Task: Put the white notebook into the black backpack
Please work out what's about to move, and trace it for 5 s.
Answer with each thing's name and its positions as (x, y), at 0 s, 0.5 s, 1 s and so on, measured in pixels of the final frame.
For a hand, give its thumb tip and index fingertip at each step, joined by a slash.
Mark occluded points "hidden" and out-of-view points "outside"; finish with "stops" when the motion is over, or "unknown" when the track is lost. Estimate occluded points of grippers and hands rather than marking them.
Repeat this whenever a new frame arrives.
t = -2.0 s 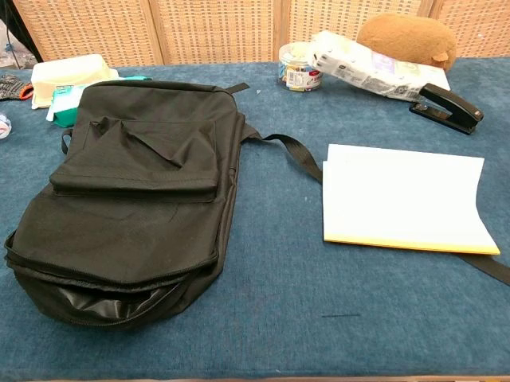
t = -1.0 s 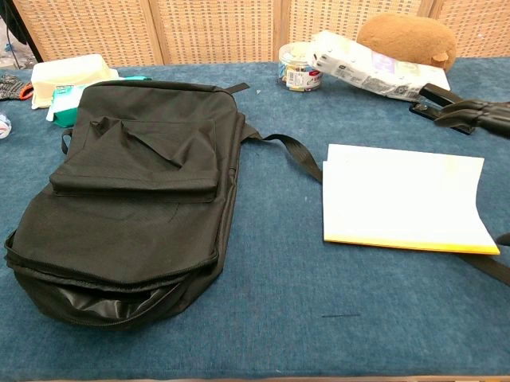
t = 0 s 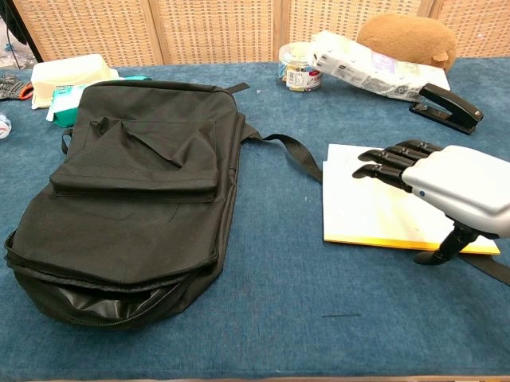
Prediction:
white notebook with yellow spine: (405, 199) (405, 199) (402, 193) (400, 185) (398, 177) (396, 169) (395, 162) (393, 162) (395, 138) (409, 101) (427, 75)
right robot hand: (414, 259)/(352, 176) (414, 255)/(361, 180) (411, 246)/(366, 185) (407, 233)/(367, 188) (400, 213)/(371, 185) (402, 203)/(372, 173) (406, 194)/(375, 161) (399, 182)/(384, 168) (407, 148)/(393, 131) (426, 106)/(406, 82) (450, 81)/(430, 53)

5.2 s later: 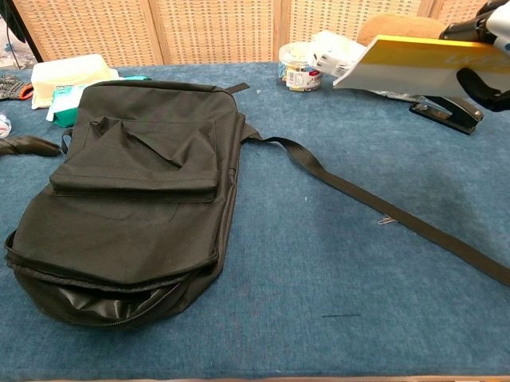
white notebook with yellow spine: (434, 66) (444, 68) (446, 70) (450, 69) (458, 63) (436, 65) (388, 74) (354, 61) (294, 84) (250, 107) (231, 140)
black backpack: (131, 201) (131, 201) (133, 202) (133, 202) (131, 199) (121, 178) (117, 163) (206, 134) (233, 128) (238, 129) (247, 132)
left robot hand: (0, 263)/(61, 152) (33, 279)/(114, 172) (56, 275)/(138, 183) (78, 237)/(104, 209) (97, 175)/(118, 149) (100, 77)/(118, 54) (111, 44)/(127, 20) (216, 26)/(233, 3) (249, 23)/(266, 0) (261, 23)/(277, 0) (266, 23)/(282, 0)
right robot hand: (460, 72)/(440, 42) (471, 72)/(450, 42) (474, 75)/(454, 44) (479, 73)/(458, 43) (488, 68)/(468, 35) (473, 70)/(455, 32) (433, 81)/(422, 28) (400, 70)/(389, 12) (344, 92)/(333, 32) (300, 109)/(283, 56) (285, 130)/(258, 105)

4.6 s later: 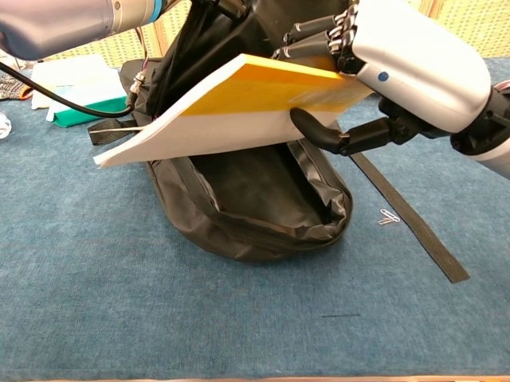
white notebook with yellow spine: (242, 111) (228, 147) (231, 156) (235, 164) (247, 168) (261, 166) (254, 163) (227, 162) (226, 171) (243, 177) (269, 173)
black backpack: (239, 129) (249, 133) (254, 138) (261, 142) (261, 147) (262, 145) (256, 142) (237, 145) (235, 145) (244, 142) (258, 141)
left robot hand: (263, 22)/(279, 0) (267, 23)/(283, 0) (266, 25)/(283, 0) (271, 2)/(288, 0) (266, 11)/(283, 0) (254, 26)/(273, 4) (248, 23)/(268, 3) (236, 6)/(256, 0) (230, 0)/(250, 0) (233, 0)/(253, 0) (243, 5)/(263, 0)
right robot hand: (292, 111)/(273, 60) (283, 135)/(254, 117) (282, 140)/(251, 131) (277, 152)/(248, 141) (279, 162)/(252, 151) (289, 160)/(264, 148) (281, 156)/(256, 144) (256, 154)/(229, 142) (263, 160)/(233, 155) (290, 169)/(243, 156) (315, 161)/(260, 142)

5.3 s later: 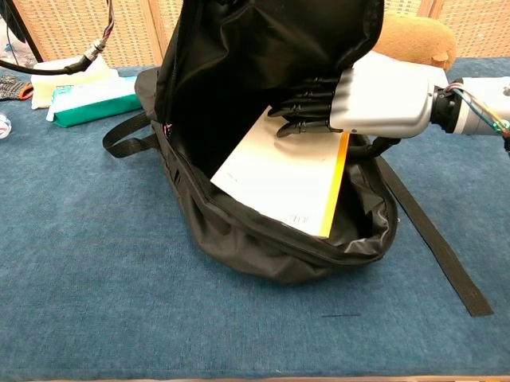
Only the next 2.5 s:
white notebook with yellow spine: (288, 169) (284, 175) (284, 174) (282, 181) (280, 192) (280, 193)
black backpack: (269, 141) (271, 142) (269, 144) (265, 153) (266, 173) (267, 180)
left robot hand: (251, 10)/(271, 0) (263, 8)/(283, 0) (256, 12)/(277, 0) (246, 39)/(269, 13) (238, 87)/(266, 58) (213, 83)/(222, 21)
right robot hand: (330, 151)/(277, 135) (321, 175)/(245, 159) (343, 172)/(267, 147) (428, 171)/(350, 132) (508, 147)/(464, 104) outside

